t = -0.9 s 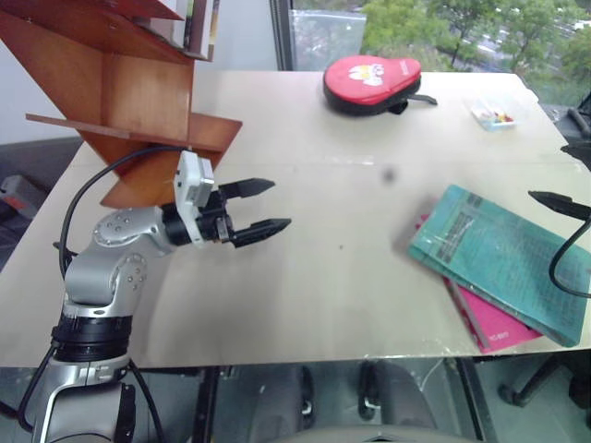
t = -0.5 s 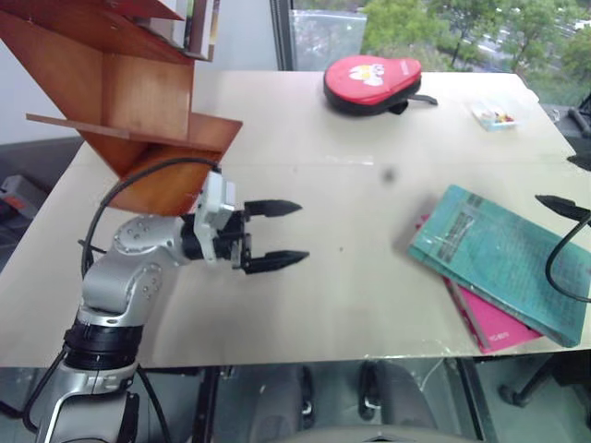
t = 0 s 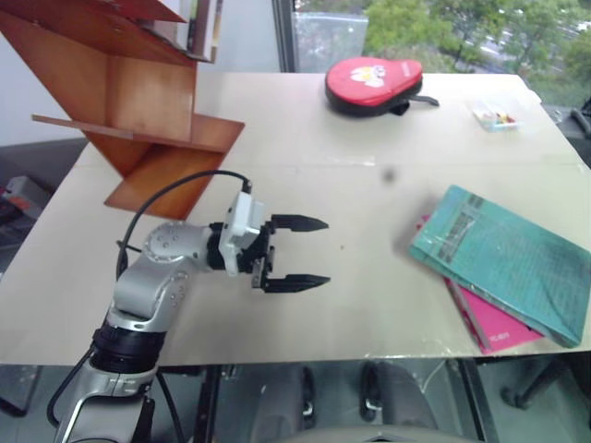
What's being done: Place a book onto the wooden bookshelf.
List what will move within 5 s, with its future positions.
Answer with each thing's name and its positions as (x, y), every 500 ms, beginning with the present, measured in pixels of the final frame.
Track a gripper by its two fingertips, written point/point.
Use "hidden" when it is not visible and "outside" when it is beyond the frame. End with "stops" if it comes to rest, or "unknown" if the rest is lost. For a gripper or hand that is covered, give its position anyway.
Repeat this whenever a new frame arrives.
teal book: (506, 260) (490, 252) (468, 240) (445, 227) (420, 218) (390, 211) (384, 210) (378, 209) (378, 209) (380, 208) (346, 125)
pink book: (495, 275) (495, 275) (495, 275) (495, 275) (475, 274) (437, 271) (429, 271) (420, 270) stops
left gripper: (329, 226)/(331, 280) (331, 224)/(331, 277) (329, 225)/(331, 277) (328, 227)/(331, 277) (322, 229)/(328, 277) (310, 230)/(319, 273) (294, 225)/(307, 250) (279, 221)/(295, 226) (339, 221)/(344, 205) (348, 210)/(352, 200) (291, 146)/(303, 151)
right gripper: outside outside outside outside outside (478, 246)/(479, 258) (479, 237)/(464, 272) (479, 228)/(449, 285) (453, 210)/(420, 268) (448, 206)/(413, 263) (447, 184)/(416, 240)

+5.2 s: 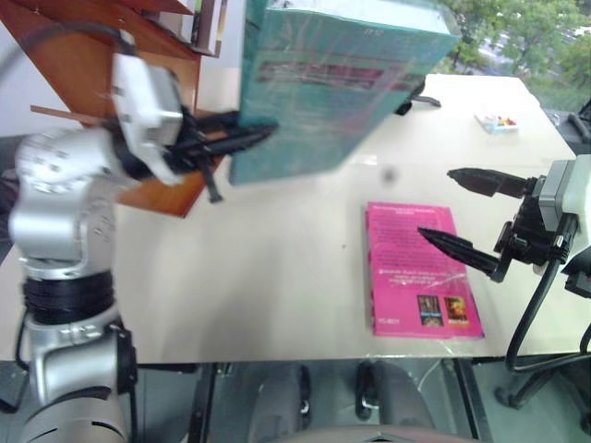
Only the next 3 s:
teal book: (329, 83) (153, 66) (131, 114) (113, 123) (123, 116) (92, 122) (107, 122)
left gripper: (263, 114)/(278, 126) (114, 61)/(117, 76) (101, 93)/(110, 121) (63, 105)/(100, 166) (219, 152)/(242, 171) (199, 123)/(203, 119) (273, 185)/(293, 197)
right gripper: (447, 174)/(417, 229) (419, 162)/(395, 220) (385, 139)/(360, 206) (387, 141)/(366, 201) (392, 146)/(371, 207) (396, 150)/(368, 210) (428, 202)/(404, 246)

